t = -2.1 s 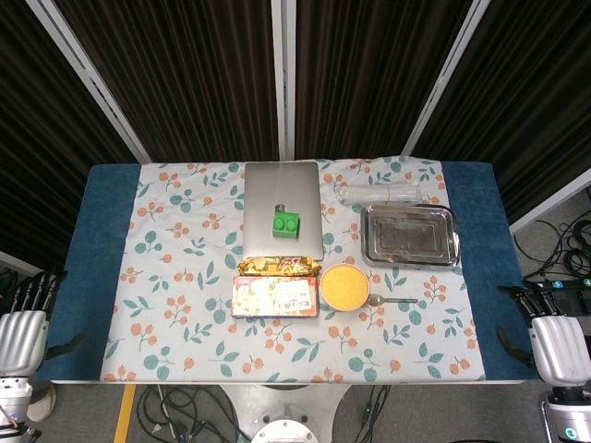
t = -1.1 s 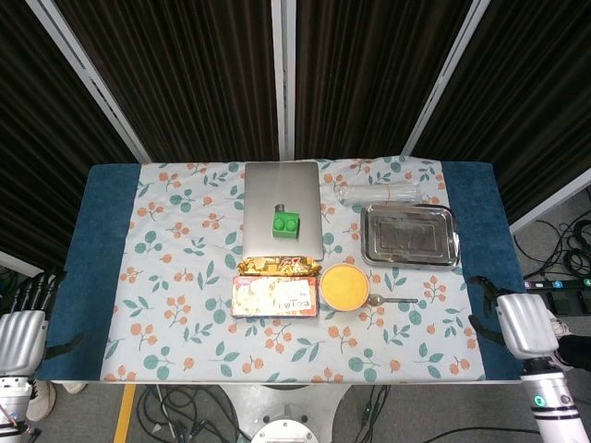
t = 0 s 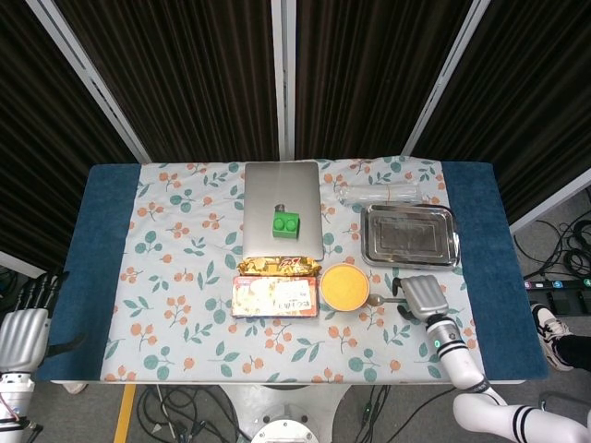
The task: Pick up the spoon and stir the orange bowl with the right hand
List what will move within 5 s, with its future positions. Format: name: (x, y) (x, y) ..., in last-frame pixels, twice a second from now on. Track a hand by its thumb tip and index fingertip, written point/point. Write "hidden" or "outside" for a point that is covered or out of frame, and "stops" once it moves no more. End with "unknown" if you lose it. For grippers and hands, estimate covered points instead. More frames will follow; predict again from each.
metal spoon: (391, 300) (391, 300) (394, 298) (383, 289) (354, 281) (345, 281) (345, 281) (345, 281) (347, 280) (350, 279) (356, 268)
left robot hand: (85, 335)/(68, 271) (83, 337)/(66, 273) (82, 337)/(65, 274) (80, 339)/(62, 275) (79, 340)/(60, 276) (78, 341)/(59, 277) stops
right robot hand: (399, 305)/(395, 294) (395, 305)/(393, 297) (398, 303)/(396, 295) (387, 293)/(384, 286) (360, 285)/(355, 274) (356, 284)/(349, 271) (359, 282)/(352, 271) (356, 282)/(350, 273) (357, 280)/(353, 273) (359, 277)/(355, 270) (361, 264)/(357, 258)

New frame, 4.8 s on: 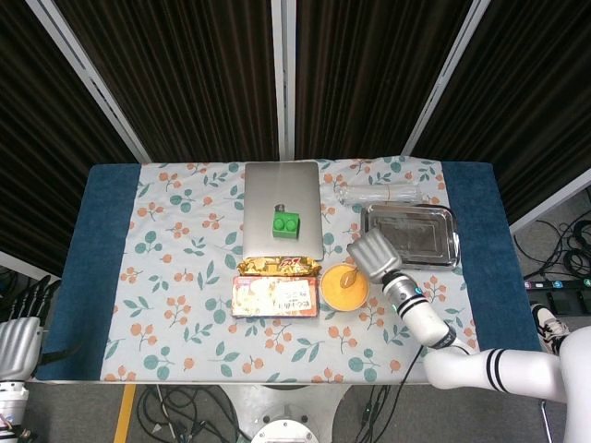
metal spoon: (356, 269) (356, 265) (345, 274) (354, 268) (349, 269) (341, 277) (351, 270) (352, 269) (343, 270) (343, 275) (353, 265)
right robot hand: (361, 268)/(356, 261) (362, 259)/(357, 254) (351, 269)/(346, 262) (361, 260)/(356, 255) (355, 265)/(350, 259) (346, 272)/(341, 266) (357, 265)/(352, 259) (359, 264)/(353, 258) (349, 266)/(344, 259) (348, 271)/(343, 265) (360, 262)/(354, 256)

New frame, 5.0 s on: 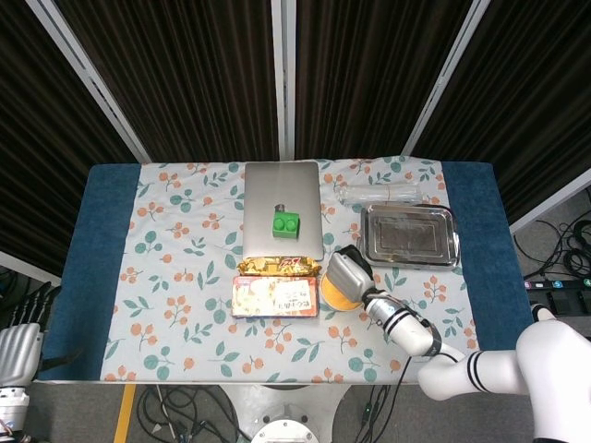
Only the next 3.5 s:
metal spoon: (353, 265) (351, 259) (352, 258) (352, 260) (353, 261) (370, 250) (396, 247) (405, 243)
right robot hand: (360, 262)/(354, 256) (356, 259)/(350, 252) (357, 258)/(351, 251) (356, 261)/(351, 254) (359, 260)/(353, 253) (380, 248)/(374, 242) (405, 248)/(401, 239) (414, 248)/(410, 236)

